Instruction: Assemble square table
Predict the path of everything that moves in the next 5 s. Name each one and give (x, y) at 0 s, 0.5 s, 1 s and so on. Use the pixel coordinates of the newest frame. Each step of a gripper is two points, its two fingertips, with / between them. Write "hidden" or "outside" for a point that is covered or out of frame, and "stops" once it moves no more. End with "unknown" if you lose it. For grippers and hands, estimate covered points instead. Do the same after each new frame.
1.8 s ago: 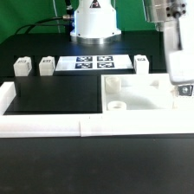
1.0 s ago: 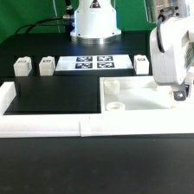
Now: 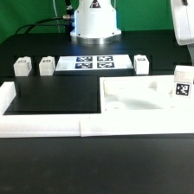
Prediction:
gripper: outside outside outside outside (188, 49)/outside (154, 56)/(185, 55) (150, 58)/(182, 55) (140, 56)/(170, 50) (135, 58)/(163, 53) (133, 60)/(160, 56) (135, 63)/(160, 59)

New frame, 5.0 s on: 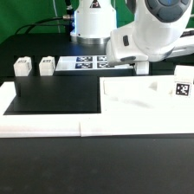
white table leg: (141, 65) (142, 65) (146, 64) (146, 64) (144, 52) (142, 33) (130, 17) (122, 20) (95, 23) (81, 27) (117, 47)
gripper: (135, 63)/(160, 59) (135, 66)/(160, 61) (141, 65)/(154, 63) (141, 65)/(153, 63) (137, 54)/(149, 51) (135, 36)/(147, 33) (122, 22)/(136, 18) (114, 18)/(129, 15) (90, 20)/(108, 19) (71, 19)/(89, 21) (116, 35)/(135, 34)

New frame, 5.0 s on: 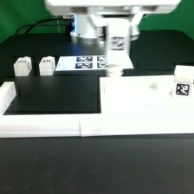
white table leg: (117, 47) (135, 32) (109, 52) (113, 68) (116, 75) (119, 81) (119, 86) stops
gripper: (116, 35)/(135, 34) (125, 24)/(145, 23) (98, 47)/(116, 45) (102, 64)/(120, 62) (107, 71)/(125, 68) (108, 78)/(126, 75) (109, 83)/(126, 81) (98, 85)/(135, 80) (97, 85)/(136, 80) (99, 74)/(139, 68) (101, 78)/(141, 69)

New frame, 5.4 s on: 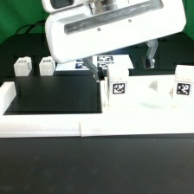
gripper: (104, 79)/(144, 69) (97, 85)/(137, 76) (105, 86)/(131, 81) (106, 85)/(124, 83) (106, 81)/(117, 85) (111, 79)/(115, 85) (104, 82)/(133, 85) (102, 84)/(141, 81) (110, 83)/(126, 84) (120, 83)/(126, 87) (123, 83)/(127, 91)

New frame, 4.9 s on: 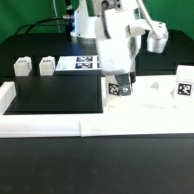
gripper: (130, 84)/(127, 92) (109, 84)/(136, 88) (104, 85)/(136, 87) (113, 83)/(123, 87) (125, 84)/(124, 90) (120, 82)/(129, 92) (111, 83)/(138, 89) (103, 84)/(134, 87) (112, 84)/(126, 87) (118, 85)/(120, 90) (120, 83)/(122, 93)

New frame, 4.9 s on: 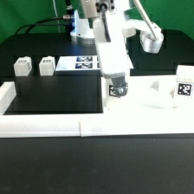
gripper: (123, 84)/(121, 92) (104, 83)/(128, 91) (98, 85)/(132, 88) (108, 85)/(122, 88) (115, 85)/(119, 90) (122, 85)/(117, 89) (103, 84)/(120, 92) (94, 87)/(130, 88) (102, 87)/(124, 88) (107, 86)/(120, 89) (118, 86)/(118, 92)

